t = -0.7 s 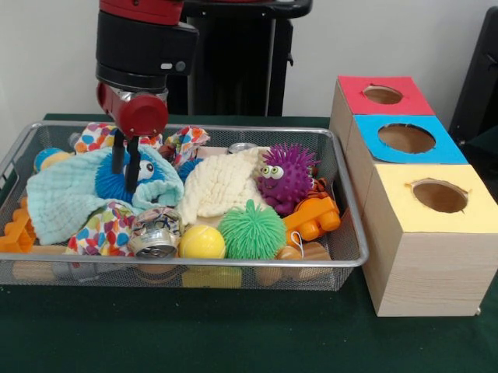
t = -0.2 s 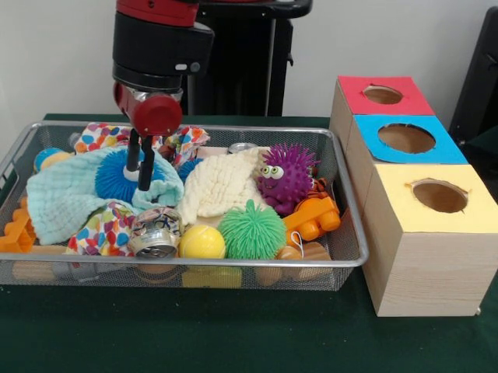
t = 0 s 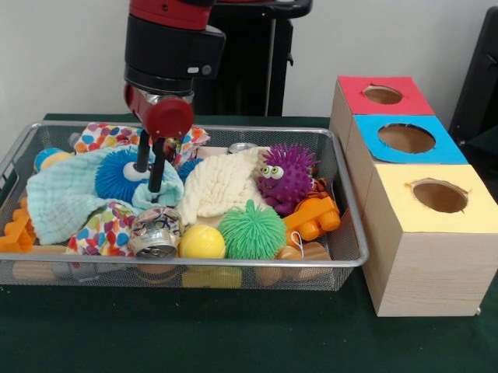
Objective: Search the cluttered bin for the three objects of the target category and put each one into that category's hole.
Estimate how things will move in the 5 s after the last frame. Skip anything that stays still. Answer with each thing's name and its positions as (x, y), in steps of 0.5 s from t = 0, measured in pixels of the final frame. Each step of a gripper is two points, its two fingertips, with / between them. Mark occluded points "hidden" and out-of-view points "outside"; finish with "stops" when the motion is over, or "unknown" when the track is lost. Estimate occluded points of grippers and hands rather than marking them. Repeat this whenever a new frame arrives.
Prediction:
gripper: (148, 185)/(138, 170) (156, 191)/(145, 175) (157, 198)/(147, 182) (152, 201)/(142, 184) (146, 198)/(136, 181) (149, 184)/(138, 167) (137, 176)/(127, 158) (126, 175)/(116, 157) (121, 177)/(111, 159) (124, 185)/(113, 166) (126, 186)/(115, 168)

